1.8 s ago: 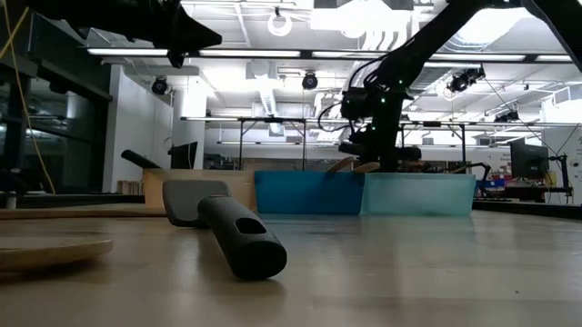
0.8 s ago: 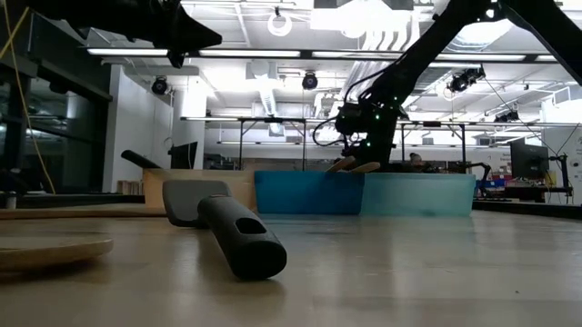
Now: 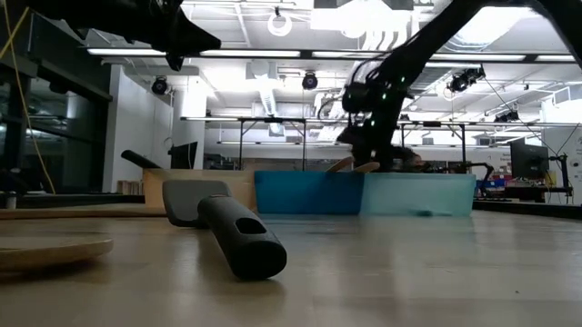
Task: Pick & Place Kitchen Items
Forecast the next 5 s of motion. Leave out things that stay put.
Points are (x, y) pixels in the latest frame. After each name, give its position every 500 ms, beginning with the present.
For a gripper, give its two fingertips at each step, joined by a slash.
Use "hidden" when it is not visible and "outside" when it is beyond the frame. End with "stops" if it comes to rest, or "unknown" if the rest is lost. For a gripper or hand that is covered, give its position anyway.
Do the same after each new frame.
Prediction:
robot's left gripper: (220, 44)/(220, 44) (219, 45)/(219, 45) (219, 47)/(219, 47) (218, 48)/(218, 48) (213, 64)/(213, 64) (212, 66)/(212, 66) (211, 67)/(211, 67) stops
robot's right gripper: (359, 184)/(369, 186) (370, 139)/(376, 144) (364, 108)/(368, 121) (365, 83)/(364, 102) (397, 75)/(391, 96) (424, 71)/(416, 92) (440, 77)/(429, 98) (457, 72)/(444, 93) (478, 78)/(464, 98) (472, 73)/(460, 91) (472, 73)/(460, 91)

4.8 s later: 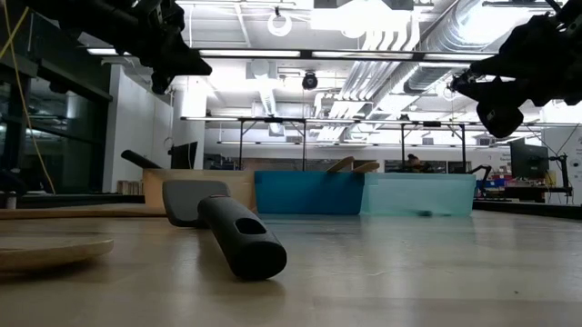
robot's left gripper: (210, 71)/(210, 71) (209, 66)/(209, 66) (194, 75)/(193, 73) (182, 85)/(156, 68) (147, 49)/(99, 27) (155, 50)/(96, 39) (201, 91)/(88, 98) (264, 130)/(165, 154) (264, 165)/(196, 178) (249, 205)/(175, 222) (220, 235)/(164, 245)

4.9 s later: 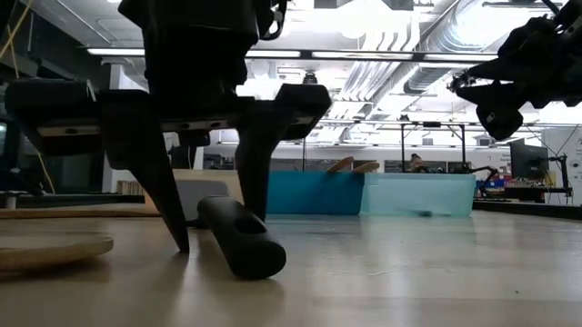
grey spatula with black handle: (221, 225) (195, 225) (164, 87) (206, 49) (223, 75) (235, 105) (245, 136) (226, 170) (215, 183) (207, 186) (202, 188)
orange plastic bin: (200, 192) (200, 192) (200, 192) (200, 192) (200, 192) (200, 192) (200, 192) (200, 192) (195, 191) (184, 190) (175, 190)
black-handled utensil: (166, 178) (166, 178) (166, 178) (166, 178) (166, 178) (166, 178) (166, 178) (166, 178) (159, 177) (144, 176) (132, 175)
robot's left gripper: (228, 238)/(157, 251) (183, 229)/(142, 232) (183, 28)/(145, 15) (281, 17)/(283, 12) (263, 55)/(270, 53) (263, 95)/(271, 94) (266, 120)/(273, 118) (262, 145)/(269, 141) (252, 158)/(259, 155) (240, 164)/(246, 164) (227, 167)/(236, 168)

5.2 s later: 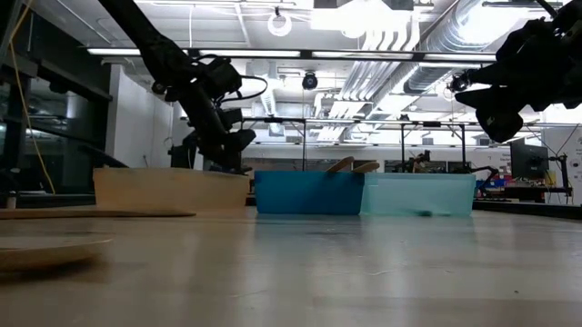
robot's left gripper: (229, 167)/(238, 169) (234, 159)/(243, 160) (222, 143)/(230, 141) (180, 116)/(184, 114) (112, 141)/(115, 141) (80, 147)/(81, 148) (93, 148)/(95, 147) (85, 175)/(85, 174) (58, 183)/(55, 184) (31, 199)/(23, 203) (16, 214)/(5, 217)

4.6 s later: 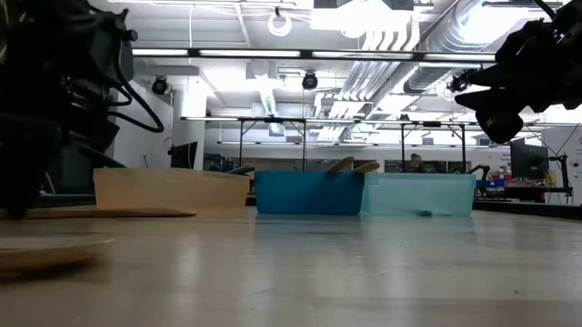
long wooden spoon: (89, 213) (89, 213) (89, 213) (89, 213) (89, 213) (89, 213) (93, 207) (123, 177) (184, 150) (245, 123) (278, 115)
robot's left gripper: (27, 204)/(18, 209) (14, 215)/(4, 218) outside outside outside outside (4, 208)/outside (66, 170)/(61, 165) (177, 109)/(178, 95) (247, 99)/(251, 88) (275, 126)/(281, 120)

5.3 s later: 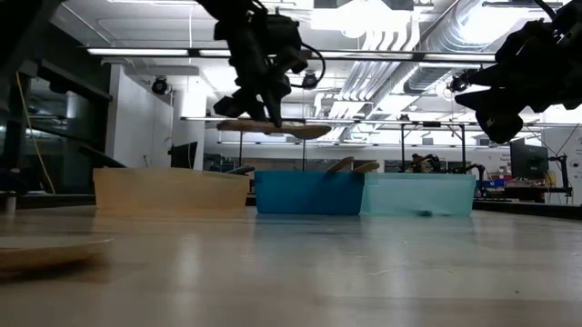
long wooden spoon: (275, 129) (279, 144) (286, 150) (297, 157) (300, 165) (300, 177) (299, 181) stops
robot's left gripper: (266, 132)/(273, 127) (265, 143)/(273, 140) (275, 150)/(282, 146) (284, 159)/(292, 155) (284, 163)/(292, 159) (287, 176)/(296, 172) (287, 178)/(296, 173) (282, 181)/(296, 175) (279, 167)/(292, 161) (276, 132)/(284, 128) (280, 115)/(282, 109)

